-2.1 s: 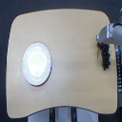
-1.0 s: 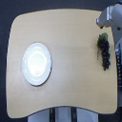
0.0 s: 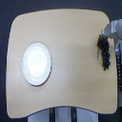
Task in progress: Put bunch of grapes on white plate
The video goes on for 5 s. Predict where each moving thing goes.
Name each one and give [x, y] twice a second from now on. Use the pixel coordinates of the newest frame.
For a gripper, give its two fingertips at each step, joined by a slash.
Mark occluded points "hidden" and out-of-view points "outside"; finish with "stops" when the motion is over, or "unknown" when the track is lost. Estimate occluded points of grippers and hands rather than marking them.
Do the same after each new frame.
bunch of dark grapes: [104, 51] [104, 51] [104, 51] [104, 51] [104, 51] [104, 51] [104, 51] [105, 49] [104, 47] [104, 45] [102, 42]
robot gripper: [106, 38]/[120, 39] [104, 40]/[119, 41] [100, 41]/[114, 43] [97, 43]/[111, 44] [96, 45]/[110, 47] [98, 46]/[109, 47] [100, 45]/[107, 46] [102, 44]/[105, 45] [102, 42]/[105, 43] [102, 40]/[104, 40] [101, 37]/[103, 38]

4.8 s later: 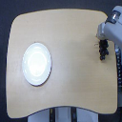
bunch of dark grapes: [103, 43] [101, 39] [87, 43] [65, 48] [46, 54] [37, 59] [33, 62] [35, 62] [36, 62] [40, 61] [41, 61]
robot gripper: [102, 39]/[104, 39] [99, 36]/[101, 36] [86, 39]/[88, 39] [63, 44]/[65, 44] [44, 50]/[47, 50] [35, 55]/[38, 55] [31, 59]/[34, 58] [32, 59]/[35, 58] [33, 59]/[37, 59] [30, 58]/[42, 57] [27, 54]/[44, 54]

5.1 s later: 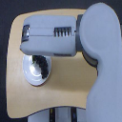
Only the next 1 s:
robot gripper: [27, 53]/[44, 53] [33, 43]/[50, 44] [46, 36]/[63, 38]

